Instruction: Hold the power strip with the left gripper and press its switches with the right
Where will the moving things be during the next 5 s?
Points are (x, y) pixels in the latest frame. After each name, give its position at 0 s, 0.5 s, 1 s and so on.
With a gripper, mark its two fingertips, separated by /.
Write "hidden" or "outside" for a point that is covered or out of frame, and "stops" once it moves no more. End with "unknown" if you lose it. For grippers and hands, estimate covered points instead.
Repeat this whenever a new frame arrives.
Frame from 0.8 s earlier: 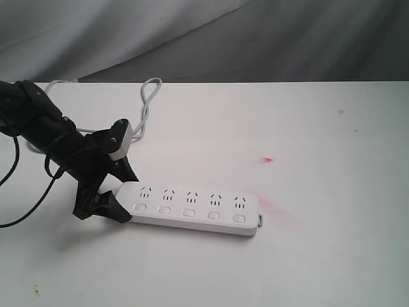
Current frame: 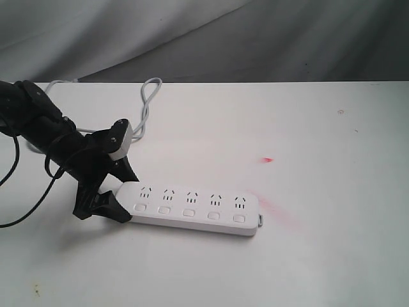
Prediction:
white power strip: (189, 209) (189, 209) (189, 209) (188, 211) (187, 215) (187, 218) stops
left gripper: (128, 219)/(136, 182) (128, 219)/(136, 182) (128, 219)/(136, 182) (132, 222)/(141, 183) (138, 227)/(149, 186) (144, 183)/(154, 149) (152, 66)/(153, 50) outside outside outside outside

